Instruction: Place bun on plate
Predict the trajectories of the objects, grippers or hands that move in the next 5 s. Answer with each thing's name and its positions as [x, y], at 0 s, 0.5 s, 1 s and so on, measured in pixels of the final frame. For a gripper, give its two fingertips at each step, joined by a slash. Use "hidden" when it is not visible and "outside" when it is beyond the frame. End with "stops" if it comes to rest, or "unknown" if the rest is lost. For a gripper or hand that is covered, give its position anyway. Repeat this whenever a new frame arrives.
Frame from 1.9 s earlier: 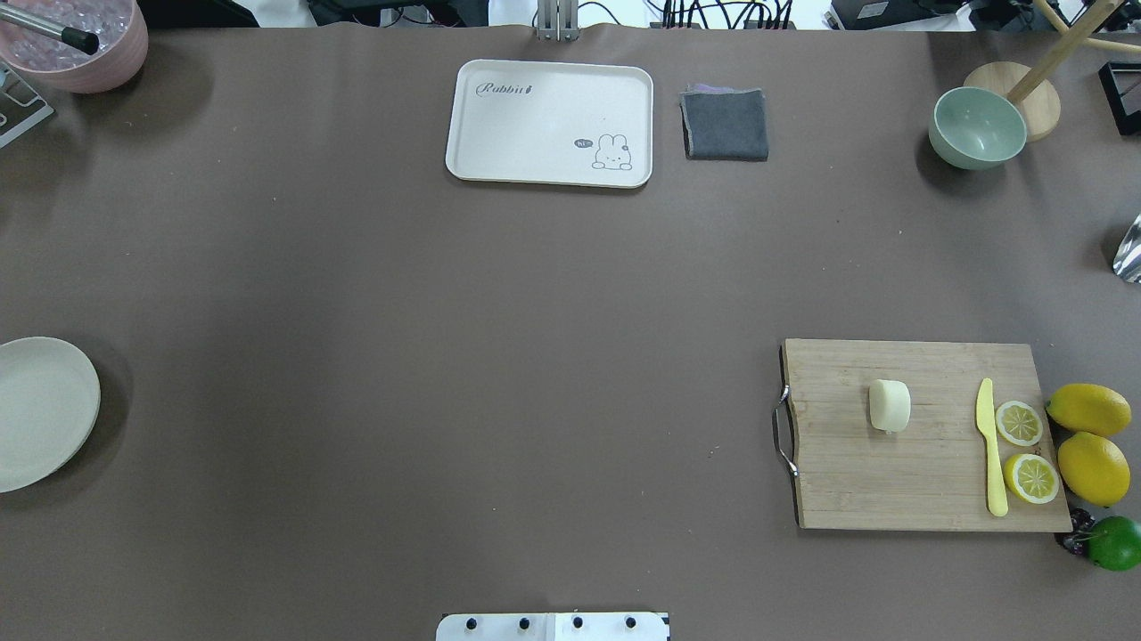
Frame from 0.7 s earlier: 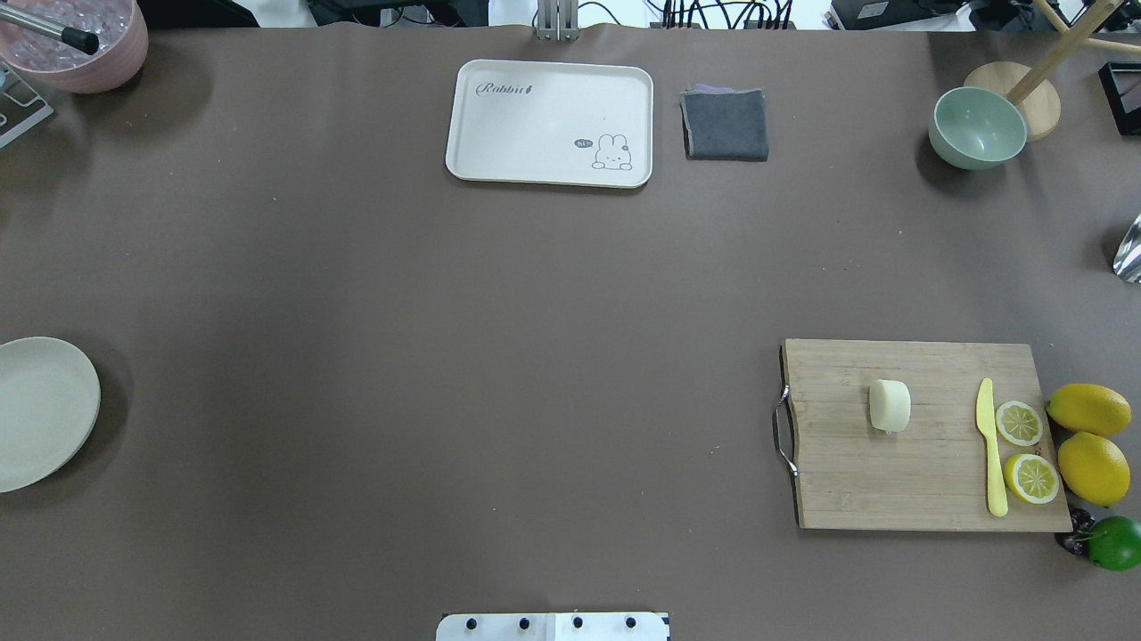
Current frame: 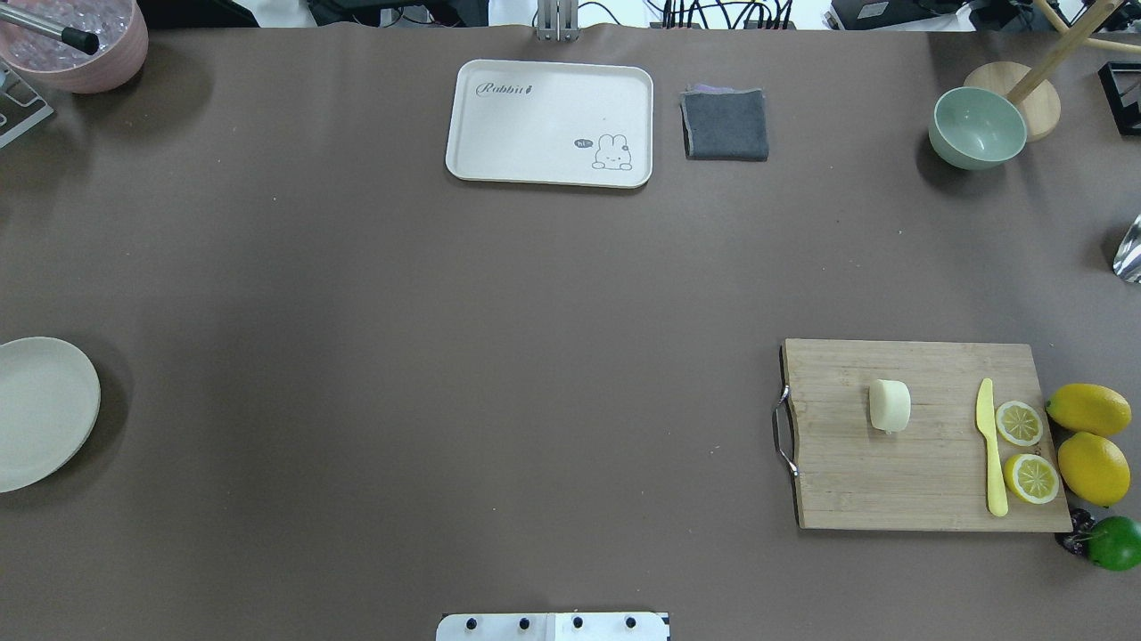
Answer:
round white plate: [16, 415] [16, 415] [16, 415] [16, 415] [16, 415] [16, 415] [23, 398] [38, 362] [53, 326] [117, 219] [269, 173]
robot's left gripper: outside outside outside outside outside/[15, 340] outside/[6, 363] outside outside outside [38, 224]/[40, 224] [159, 160]/[162, 160]
robot's right gripper: [1128, 117]/outside [1122, 109]/outside [1115, 102]/outside [1101, 88]/outside [1096, 85]/outside [1087, 84]/outside [1078, 87]/outside [1069, 86]/outside [1038, 101]/[1110, 89] [1014, 107]/[1083, 97] [997, 97]/[1064, 92]

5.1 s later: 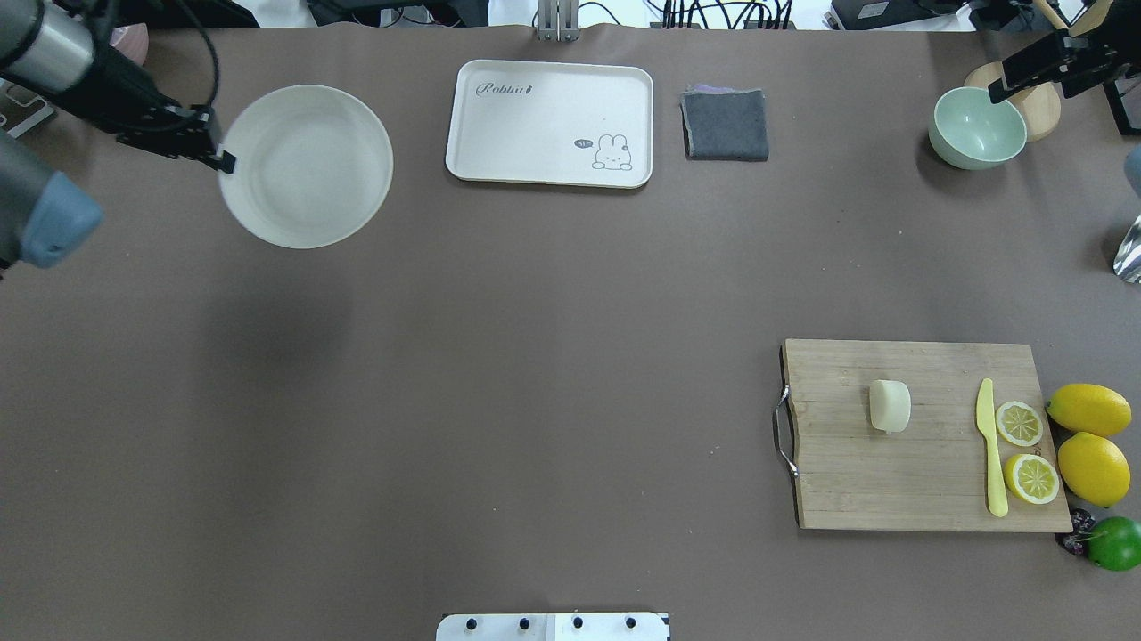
round white plate: [305, 166] [397, 199] [489, 255] [552, 308] [558, 311] stops
robot's left gripper: [199, 163]/[202, 162] [352, 218]/[355, 217] [446, 283]/[449, 283] [484, 318]/[486, 318] [467, 302]/[506, 299] [386, 204]/[445, 197] [253, 113]/[311, 112] [173, 77]/[233, 85] stops
robot's right gripper: [994, 95]/[1062, 89] [987, 97]/[1055, 91] [976, 103]/[1044, 99] [977, 105]/[1045, 102] [954, 105]/[1022, 106] [892, 137]/[958, 138] [879, 193]/[943, 191] [904, 260]/[969, 257] [886, 324]/[955, 326] [864, 368]/[934, 372] [864, 391]/[934, 393]

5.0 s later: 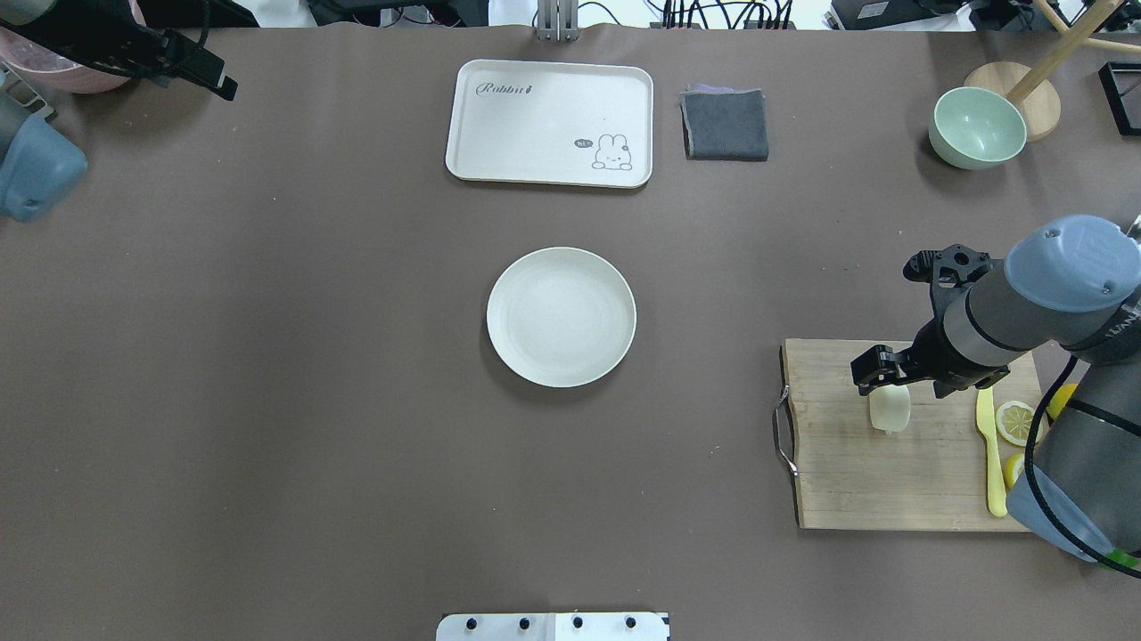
small white bun: [890, 404] [889, 404] [888, 403] [883, 369] [798, 286] [686, 252] [594, 282] [575, 296] [562, 301] stops
robot's left gripper: [171, 78]/[232, 92] [169, 80]/[231, 95] [160, 87]/[222, 103] [153, 84]/[216, 100] [127, 76]/[192, 91] [89, 80]/[156, 92] [75, 86]/[143, 98] [51, 89]/[120, 99] stops
robot's right gripper: [864, 390]/[933, 392] [864, 400]/[928, 400] [876, 399]/[904, 399] [881, 350]/[889, 351] [765, 263]/[771, 263] [645, 249]/[652, 249] [588, 278]/[594, 277] [570, 298]/[576, 297] [559, 297]/[565, 296] [537, 304]/[589, 293] [527, 300]/[590, 287]

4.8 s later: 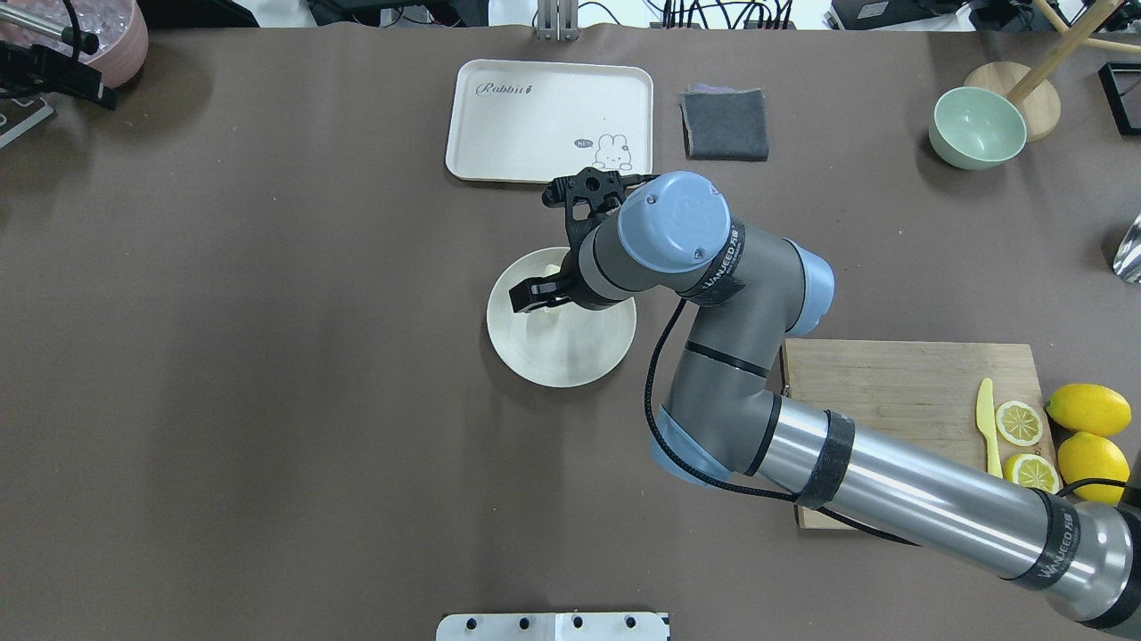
robot's left gripper: [42, 90]/[111, 100] [38, 88]/[108, 98] outside/[20, 78] outside outside outside outside outside outside outside outside
robot's right gripper: [529, 303]/[592, 290] [538, 264]/[603, 254] [624, 180]/[689, 177] [763, 121]/[828, 112] [936, 96]/[1001, 77] [1036, 104]/[1106, 86] [1068, 124]/[1139, 109] [1090, 117]/outside stops

